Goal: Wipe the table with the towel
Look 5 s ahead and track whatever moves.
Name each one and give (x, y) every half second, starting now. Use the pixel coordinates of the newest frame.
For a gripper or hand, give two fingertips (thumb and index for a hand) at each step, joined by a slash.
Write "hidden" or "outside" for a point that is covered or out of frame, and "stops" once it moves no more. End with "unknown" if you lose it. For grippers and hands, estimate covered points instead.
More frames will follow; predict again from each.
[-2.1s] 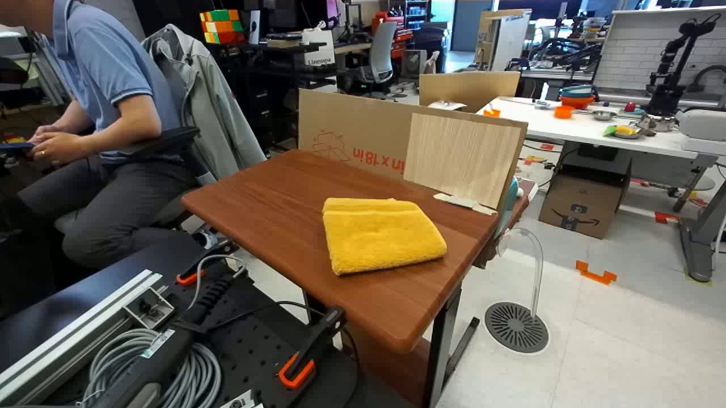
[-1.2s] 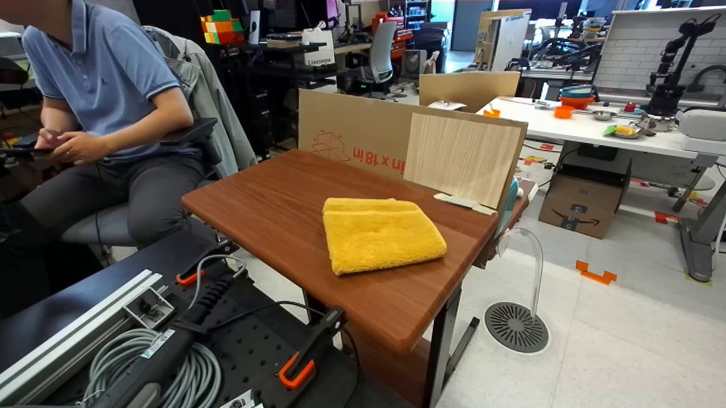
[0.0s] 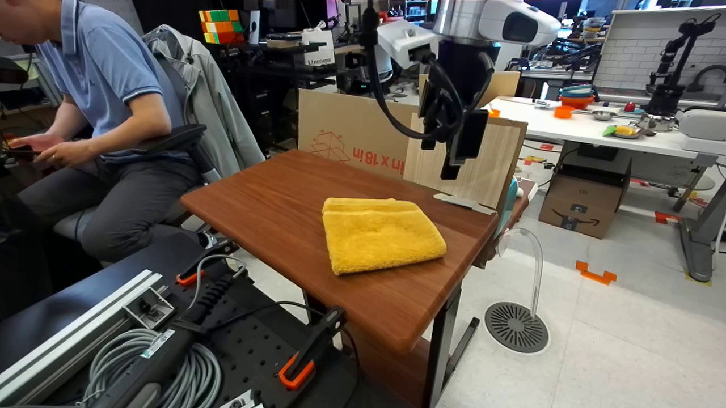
yellow towel: (381, 235) (381, 235) (380, 237) (383, 237) (368, 234) (347, 231) (323, 228) (312, 224) (294, 205) (272, 190) (272, 182)
human hand on the left: (9, 143)/(11, 152) (8, 140)/(12, 151) (23, 138)/(25, 151) stops
human hand on the right: (44, 148)/(33, 161) (43, 147)/(31, 159) (54, 135)/(34, 158) stops
gripper: (448, 179)/(428, 152) (421, 191)/(407, 165) (387, 249)/(380, 225) (390, 253)/(383, 230) (395, 244)/(378, 228) (363, 234)/(340, 223) (324, 236)/(296, 227) (324, 239)/(298, 224) (310, 217)/(289, 198) (286, 202)/(265, 186) (285, 195)/(266, 179)

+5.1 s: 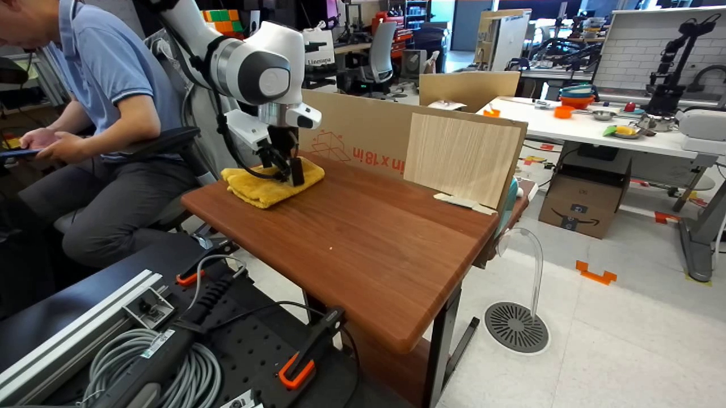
yellow towel: (272, 181) (302, 180) (342, 195) (382, 211) (369, 223) (352, 235) (341, 248) (352, 250) (328, 223) (297, 195) (278, 185)
gripper: (287, 194)/(268, 177) (315, 192)/(299, 173) (353, 209)/(341, 184) (387, 229)/(379, 198) (367, 247)/(360, 215) (341, 254)/(327, 225) (348, 265)/(339, 234) (362, 276)/(355, 241) (338, 237)/(327, 212) (304, 204)/(289, 186) (286, 193)/(268, 178)

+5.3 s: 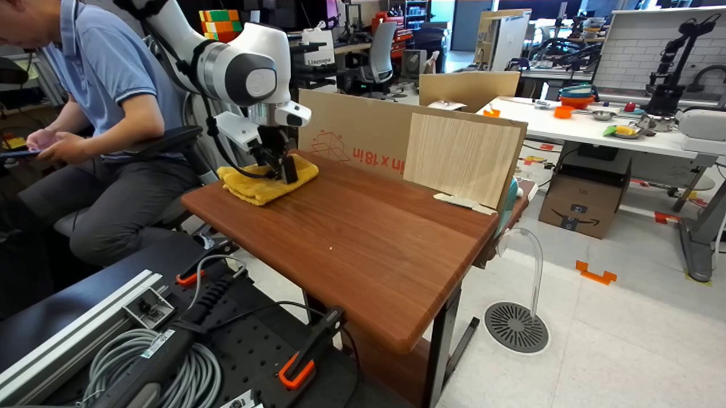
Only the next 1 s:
gripper: (282, 191)/(263, 176) (281, 183)/(259, 168) (271, 155)/(246, 140)

